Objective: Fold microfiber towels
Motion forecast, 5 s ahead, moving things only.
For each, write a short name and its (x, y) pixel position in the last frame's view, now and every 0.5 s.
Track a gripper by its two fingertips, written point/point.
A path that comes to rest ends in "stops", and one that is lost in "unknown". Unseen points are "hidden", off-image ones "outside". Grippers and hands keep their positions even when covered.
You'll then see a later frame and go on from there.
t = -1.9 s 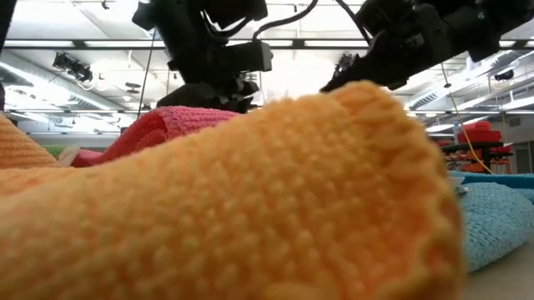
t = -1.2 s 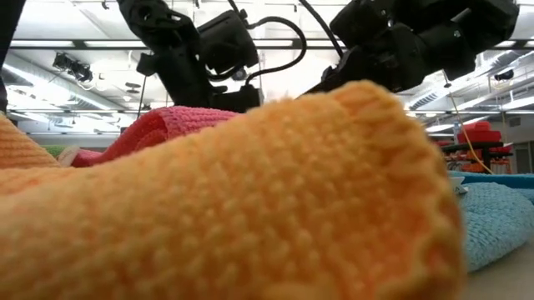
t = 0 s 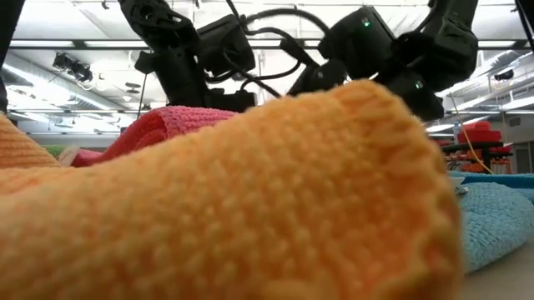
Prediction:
robot's left gripper: (235, 189)/(233, 191) (237, 189)/(235, 190) (237, 188)/(236, 190) (236, 164)/(232, 166) (221, 178)/(193, 196) (227, 190)/(203, 209) (226, 193)/(208, 207) (217, 203)/(210, 208) (204, 203)/(202, 204) (157, 175)/(156, 176) (104, 123)/(100, 122)
robot's right gripper: (269, 198)/(265, 194) (267, 139)/(263, 141) (275, 202)/(270, 200) (277, 203)/(272, 200) (274, 198)/(269, 195) (274, 197)/(269, 194) (274, 196)/(269, 194) (272, 180)/(267, 179) (298, 144)/(291, 147) (311, 132)/(303, 134) (307, 132)/(301, 133)

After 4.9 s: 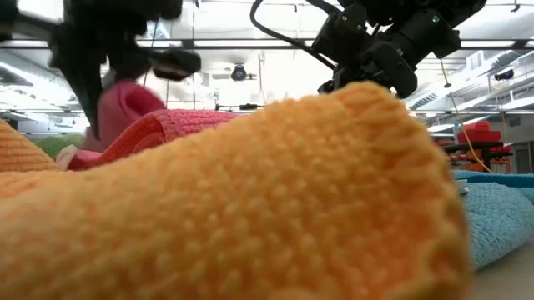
folded pink microfiber towel: (129, 123) (175, 112) (177, 110) (194, 113) (210, 123) (223, 144) (229, 144) hidden hidden (234, 145) hidden
robot's left gripper: (102, 135)/(100, 135) (150, 116)/(148, 116) (144, 120)/(142, 119) (173, 117)/(170, 116) (202, 135)/(198, 134) (224, 164)/(220, 164) (225, 166)/(215, 165) (231, 152)/(221, 151) (237, 128)/(224, 126) (229, 129)/(217, 123) (244, 158)/(233, 156)
robot's right gripper: (307, 132)/(301, 134) (304, 124)/(297, 127) (282, 104)/(278, 111) (256, 110)/(264, 112) (246, 141)/(251, 142) (253, 168)/(258, 168) (254, 168)/(258, 168) (255, 170)/(257, 168) (255, 170)/(257, 167) (253, 140)/(256, 141) (262, 151)/(264, 155)

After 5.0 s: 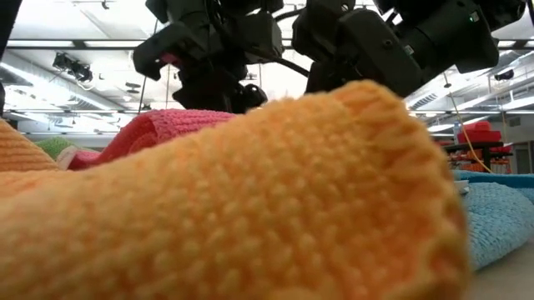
robot's left gripper: (244, 158)/(233, 156) (250, 157)/(239, 156) (250, 161)/(241, 159) (235, 171)/(228, 173) (231, 193)/(225, 196) (235, 192)/(231, 194) (238, 172)/(233, 173) (223, 149)/(197, 163) (218, 165)/(195, 206) (226, 168)/(210, 209) (230, 188)/(220, 209)
robot's right gripper: (262, 151)/(264, 155) (275, 131)/(271, 148) (292, 90)/(284, 111) (286, 116)/(283, 127) (276, 137)/(275, 142) (264, 146)/(270, 152) (284, 175)/(288, 177) stops

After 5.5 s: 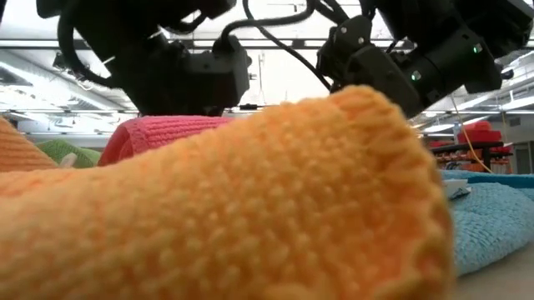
folded pink microfiber towel: hidden hidden (244, 135) (245, 128) (249, 106) (252, 96) (260, 92) (265, 91) (275, 89) (299, 87) (299, 100)
robot's left gripper: (224, 175)/(223, 176) (225, 162)/(224, 164) (247, 138)/(246, 140) (244, 139)/(243, 140) (237, 123)/(237, 123) (236, 115)/(236, 114) (244, 107)/(244, 104) (254, 100)/(255, 97) (256, 99)/(256, 93) (263, 79)/(258, 65) (246, 124)/(240, 120)
robot's right gripper: (288, 156)/(290, 161) (308, 113)/(308, 120) (324, 72)/(324, 80) (297, 73)/(299, 79) (271, 23)/(281, 36) (265, 36)/(278, 54) (267, 57)/(276, 76) (286, 96)/(285, 107) (292, 112)/(291, 114) (326, 100)/(325, 101) (316, 103)/(315, 104)

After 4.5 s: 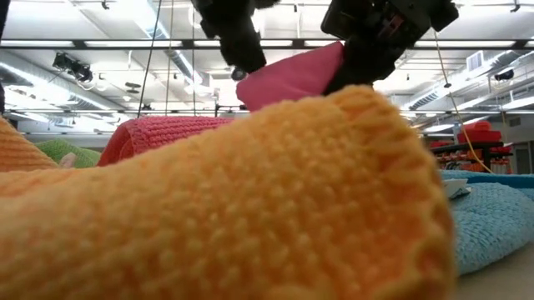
folded pink microfiber towel: (299, 87) (299, 100) (294, 108) (301, 121) hidden hidden hidden (297, 112) (300, 115) (299, 117) (305, 120)
robot's left gripper: (263, 79)/(258, 65) (246, 124)/(240, 120) (246, 145)/(238, 145) (257, 147)/(251, 146) (262, 141)/(262, 135) (264, 139)/(264, 133) (264, 140)/(264, 133) (262, 142)/(262, 135) (263, 140)/(264, 133) (266, 137)/(267, 129) (266, 137)/(266, 130)
robot's right gripper: (326, 100)/(325, 101) (316, 103)/(315, 104) (311, 103)/(310, 104) (320, 113)/(320, 114) (322, 132)/(321, 133) (318, 128)/(317, 129) (318, 103)/(317, 104) (316, 98)/(315, 99) (320, 105)/(319, 106) (309, 108)/(308, 109) (313, 123)/(312, 124)

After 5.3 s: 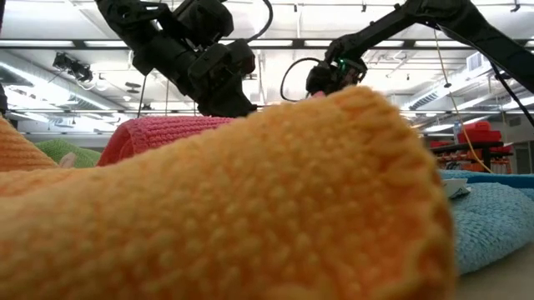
folded pink microfiber towel: (309, 122) (296, 111) (300, 125) hidden hidden hidden hidden hidden hidden hidden hidden
robot's left gripper: (265, 138)/(266, 131) (264, 139)/(265, 133) (262, 142)/(264, 135) (262, 142)/(264, 135) (262, 142)/(264, 135) (262, 142)/(264, 135) (262, 142)/(264, 135) (261, 143)/(263, 136) (258, 145)/(260, 138) (259, 145)/(260, 138) (235, 144)/(232, 138)
robot's right gripper: (326, 112)/(325, 113) (316, 98)/(315, 100) (316, 119)/(315, 120) (313, 151)/(313, 152) (309, 161)/(309, 162) (309, 174)/(309, 175) (304, 171)/(304, 172) (305, 143)/(307, 143) (284, 153)/(289, 153) (289, 173)/(295, 172) (278, 124)/(282, 128)

